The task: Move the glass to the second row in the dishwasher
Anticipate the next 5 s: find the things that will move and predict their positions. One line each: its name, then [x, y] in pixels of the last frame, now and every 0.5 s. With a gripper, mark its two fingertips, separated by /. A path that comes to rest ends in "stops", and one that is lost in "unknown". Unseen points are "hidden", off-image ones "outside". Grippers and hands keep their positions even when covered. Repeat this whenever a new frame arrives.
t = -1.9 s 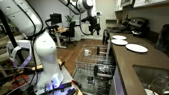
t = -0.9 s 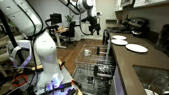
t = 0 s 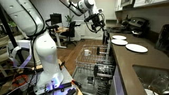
gripper: [103, 31]/[97, 33] [106, 28]/[99, 30] [102, 31]/[96, 32] [99, 35]/[93, 35] [98, 37]/[92, 37] [98, 37]/[92, 37] [98, 39]/[92, 38] [97, 42]/[92, 41] [96, 43]/[91, 42] [95, 44]/[90, 43] [96, 45]/[91, 45]

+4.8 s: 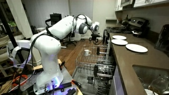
gripper: [95, 45]/[90, 44] [96, 47]/[91, 46] [96, 47]/[91, 47] [96, 48]/[91, 48] [96, 49]/[91, 48] [96, 49]/[91, 49] [96, 50]/[91, 49] [96, 50]/[92, 50] [96, 50]/[92, 50] [95, 49]/[91, 49] [95, 48]/[90, 47]

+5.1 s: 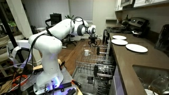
clear drinking glass: [92, 49] [92, 48] [93, 47] [92, 47] [90, 47] [90, 47] [89, 48] [88, 48] [87, 48] [86, 49] [86, 49]
gripper: [95, 47]/[90, 47] [95, 46]/[91, 46] [96, 46]/[91, 46] [95, 44]/[91, 45] [94, 45]/[89, 45] [93, 45]/[88, 46] [92, 46]/[87, 46] [91, 46]/[86, 46] [89, 46]/[85, 46] [89, 48]/[84, 48] [88, 49]/[84, 49]

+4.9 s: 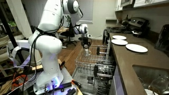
clear drinking glass: [86, 49] [86, 49] [86, 49] [86, 49] [88, 51] [90, 52] [90, 53] [90, 53] stops
gripper: [89, 49]/[84, 49] [88, 48]/[84, 48] [88, 48]/[84, 48] [88, 49]/[84, 49] [91, 51]/[86, 51] [93, 51]/[88, 52] [93, 51]/[88, 52] [93, 52]/[88, 52] stops

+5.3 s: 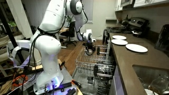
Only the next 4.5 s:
clear drinking glass: [90, 54] [90, 54] [90, 54] [89, 54] [87, 55] [85, 56] stops
gripper: [93, 53]/[88, 53] [93, 53]/[88, 53] [93, 53]/[88, 53] [93, 53]/[88, 52] [91, 52]/[86, 51] [91, 52]/[86, 51] [89, 51]/[85, 50] [88, 50]/[83, 49] [86, 48]/[81, 47] [84, 47]/[80, 46]

